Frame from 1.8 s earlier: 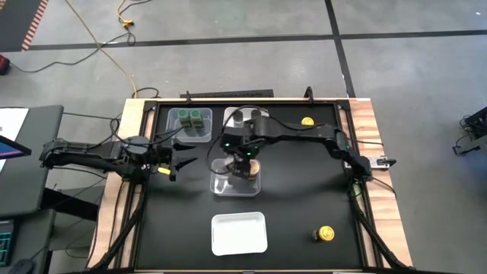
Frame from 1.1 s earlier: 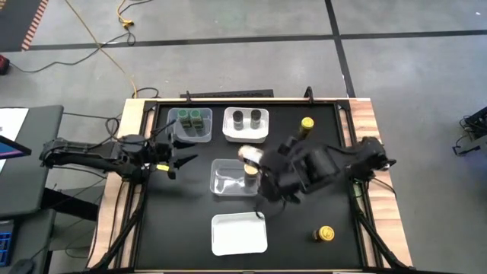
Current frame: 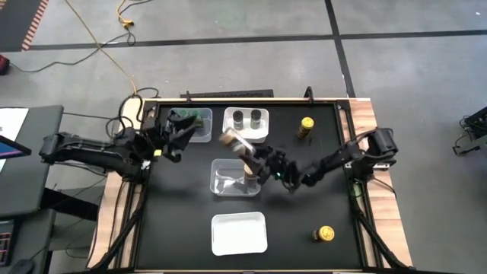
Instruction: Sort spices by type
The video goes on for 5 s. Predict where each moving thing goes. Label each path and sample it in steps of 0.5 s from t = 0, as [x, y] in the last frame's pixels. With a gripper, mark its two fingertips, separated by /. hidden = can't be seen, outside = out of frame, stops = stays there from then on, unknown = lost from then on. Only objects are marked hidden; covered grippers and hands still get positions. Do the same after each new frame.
spice jar with tan lid: [237, 142] [237, 124] [249, 129] [264, 139] [285, 156] [307, 173] [315, 181] [304, 177] [292, 174] stops
robot's left gripper: [196, 119]/[196, 129] [206, 97]/[207, 106] [208, 96]/[210, 108] [211, 97]/[212, 112] [218, 104]/[221, 117] [221, 107]/[224, 121] [223, 111]/[226, 124] [225, 117]/[229, 131] [225, 118]/[229, 132] stops
robot's right gripper: [242, 154]/[244, 145] [247, 137]/[245, 125] [252, 133]/[251, 122] [265, 118]/[264, 107] [270, 133]/[274, 123] [286, 154]/[294, 146] [300, 185]/[307, 173] [305, 188]/[292, 180] [301, 190]/[285, 188] [301, 196]/[282, 190] [300, 191]/[281, 187]

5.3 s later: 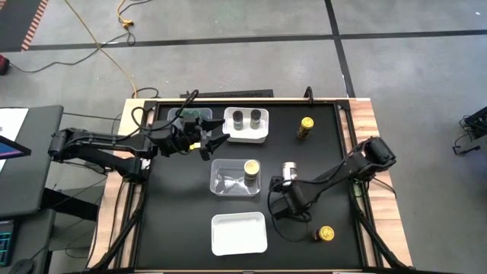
spice jar with tan lid: [290, 174] hidden hidden hidden hidden hidden hidden hidden [284, 159] [274, 139] [264, 120]
robot's left gripper: [226, 121]/[230, 135] [226, 121]/[230, 135] [215, 118]/[219, 134] [207, 122]/[212, 138] [202, 120]/[207, 137] [202, 120]/[207, 138] [202, 121]/[207, 138] [203, 122]/[207, 140] [208, 118]/[213, 133] [228, 116]/[234, 127] [239, 107]/[246, 115]
robot's right gripper: [301, 187]/[281, 181] [294, 177]/[302, 157] [283, 176]/[304, 173] [281, 180]/[302, 180] [281, 179]/[302, 180] [278, 181]/[298, 181] [281, 185]/[299, 185] [285, 181]/[300, 180] [280, 170]/[295, 163] [271, 141]/[286, 130] [264, 124]/[278, 113]

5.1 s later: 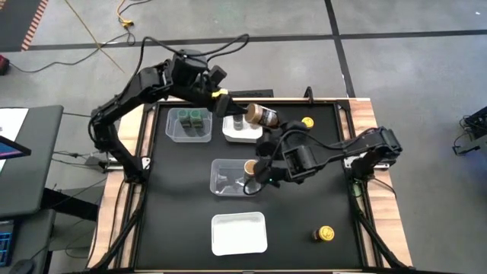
spice jar with tan lid: [263, 116] [263, 115] [264, 114] [261, 113] [258, 113] [257, 112] [257, 112] [257, 112] [257, 111] [253, 115] [240, 128]
robot's left gripper: [239, 107]/[246, 113] [238, 104]/[248, 109] [249, 110]/[260, 115] [245, 104]/[256, 109] [243, 105]/[256, 111] [245, 110]/[258, 116] [248, 111]/[261, 117] [250, 110]/[259, 116] [249, 109]/[259, 116] [247, 110]/[257, 117] [236, 119]/[244, 130]
robot's right gripper: [264, 121]/[277, 111] [264, 118]/[277, 108] [264, 118]/[277, 107] [262, 117]/[274, 106] [262, 115]/[273, 104] [260, 116]/[272, 104] [260, 116]/[272, 104] [260, 115]/[272, 104] [259, 117]/[273, 103] [258, 127]/[271, 111] [268, 151]/[286, 135]

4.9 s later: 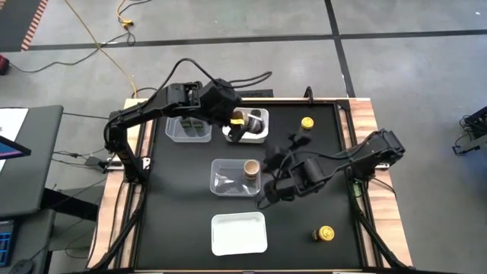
spice jar with tan lid: [247, 122] [224, 145] [222, 170] [224, 177] [228, 172] stops
robot's left gripper: [240, 118]/[248, 128] [219, 135]/[219, 150] [219, 159]/[214, 174] [223, 167]/[219, 181] [226, 162]/[222, 175] [228, 163]/[224, 176] [228, 163]/[224, 176] [230, 162]/[225, 177] [228, 161]/[224, 177] [218, 155]/[215, 172] [201, 134]/[200, 153]
robot's right gripper: [264, 140]/[281, 124] [280, 184]/[297, 171] [283, 198]/[300, 185] [282, 196]/[300, 184] [280, 192]/[298, 181] [280, 189]/[299, 179] [281, 188]/[299, 177] [281, 188]/[299, 178] [280, 188]/[299, 178] [278, 189]/[296, 179] [269, 185]/[288, 177]

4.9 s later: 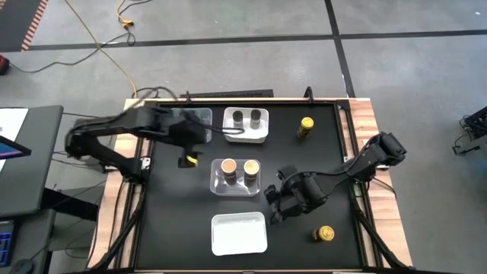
spice bottle with yellow cap: [305, 128] [305, 128] hidden [305, 128] [305, 128] [305, 128] [304, 132] [294, 151] hidden hidden hidden
robot's left gripper: [203, 134]/[202, 153] [188, 137]/[188, 156] [182, 144]/[182, 161] [179, 137]/[183, 152] stops
robot's right gripper: [270, 187]/[289, 178] [263, 169]/[282, 166] [283, 126]/[303, 126] [301, 114]/[319, 116] [298, 121]/[315, 123] [300, 122]/[315, 124] [298, 125]/[310, 127] [292, 138]/[305, 139] [267, 180]/[281, 177] [244, 213]/[257, 209] [244, 219]/[258, 216]

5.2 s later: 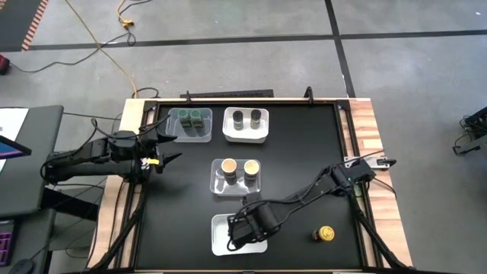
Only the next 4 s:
robot's right gripper: [244, 218]/[257, 216] [243, 215]/[257, 212] [244, 216]/[258, 213] [244, 217]/[258, 213] [242, 218]/[261, 214] [260, 222]/[280, 218] [300, 237]/[320, 236] [317, 226]/[337, 222] [315, 232]/[334, 227]

